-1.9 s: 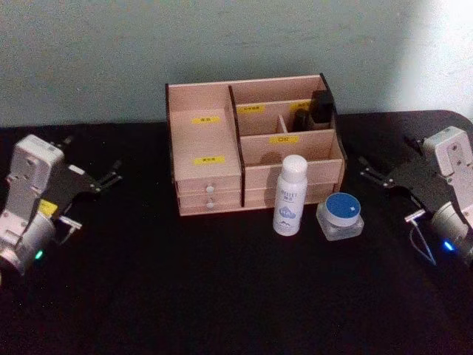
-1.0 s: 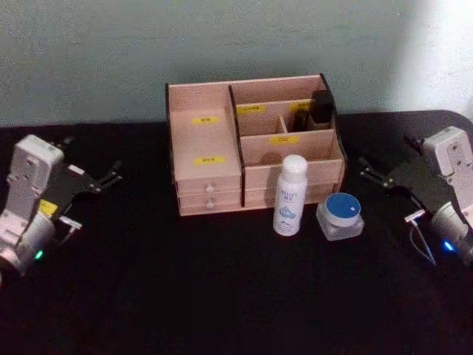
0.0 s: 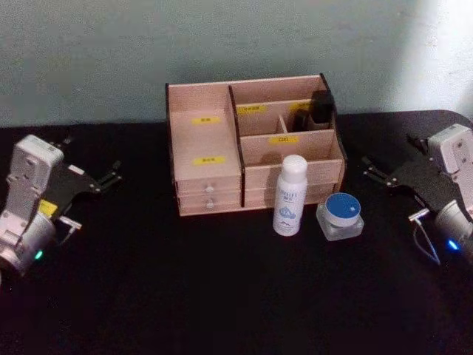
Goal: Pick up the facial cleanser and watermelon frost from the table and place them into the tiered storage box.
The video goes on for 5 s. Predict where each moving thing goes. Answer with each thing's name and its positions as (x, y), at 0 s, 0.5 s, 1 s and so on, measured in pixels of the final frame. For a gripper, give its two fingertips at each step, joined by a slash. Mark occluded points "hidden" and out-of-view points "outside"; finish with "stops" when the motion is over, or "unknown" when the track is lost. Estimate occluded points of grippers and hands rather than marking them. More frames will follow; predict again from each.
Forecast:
robot's right gripper: (367, 158)/(410, 135) (379, 168)/(422, 145) (356, 203)/(394, 175) (343, 214)/(379, 186) (325, 218)/(359, 188) (301, 220)/(332, 187) (287, 212)/(318, 180) (282, 201)/(314, 172) (279, 198)/(310, 170) (275, 199)/(307, 171) (275, 197)/(307, 171)

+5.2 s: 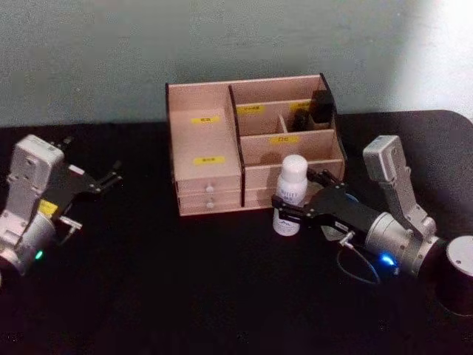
white spray bottle: (290, 195) (291, 195) (293, 193) (291, 191) (289, 167) (287, 117) (285, 92) (278, 89) (272, 88) (270, 93) (267, 98)
robot's right gripper: (275, 197)/(307, 171) (277, 195)/(304, 172) (281, 191)/(300, 175) (280, 194)/(298, 178) (278, 165)/(297, 149) (275, 114)/(296, 100) (274, 88)/(295, 75) (266, 83)/(287, 71) (259, 83)/(280, 71) (256, 88)/(276, 76) (256, 96)/(276, 84)

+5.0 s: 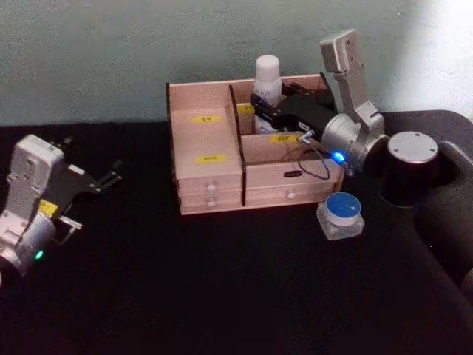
white spray bottle: (267, 98) (267, 102) (268, 106) (268, 109) stops
robot's right gripper: (256, 96)/(276, 84) (257, 102)/(277, 90) (257, 104)/(277, 92) (254, 106)/(281, 91) (251, 109)/(284, 89) (263, 91)/(299, 71) (303, 90)/(342, 69) (339, 137)/(377, 114) (353, 186)/(389, 162) (344, 213)/(376, 189) (338, 219)/(370, 194)

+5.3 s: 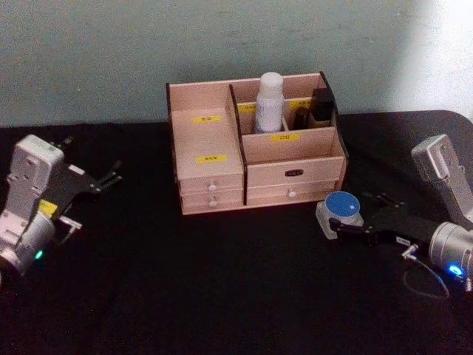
clear jar with blue lid: (340, 215) (340, 215) (340, 215) (340, 215) (340, 215) (340, 215) (339, 214) (312, 194) (284, 174) (258, 157) (233, 145)
robot's right gripper: (334, 220)/(365, 196) (329, 222)/(360, 197) (327, 219)/(359, 196) (328, 217)/(360, 194) (328, 217)/(360, 194) (332, 213)/(355, 197) (331, 214)/(354, 197) (317, 210)/(338, 190) (280, 180)/(301, 157) (251, 153)/(272, 131) (223, 145)/(244, 121)

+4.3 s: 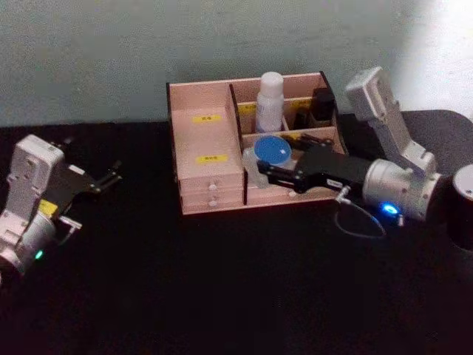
clear jar with blue lid: (268, 161) (243, 150) (222, 140) (215, 140) (208, 139) stops
robot's right gripper: (260, 160)/(281, 138) (233, 146)/(254, 123) (212, 142)/(233, 119) (202, 137)/(222, 116) (199, 139)/(220, 119) (201, 140)/(222, 120) (200, 140)/(223, 119) (197, 144)/(226, 117) (218, 138)/(248, 109) (311, 163)/(343, 136) (397, 140)/(444, 126)

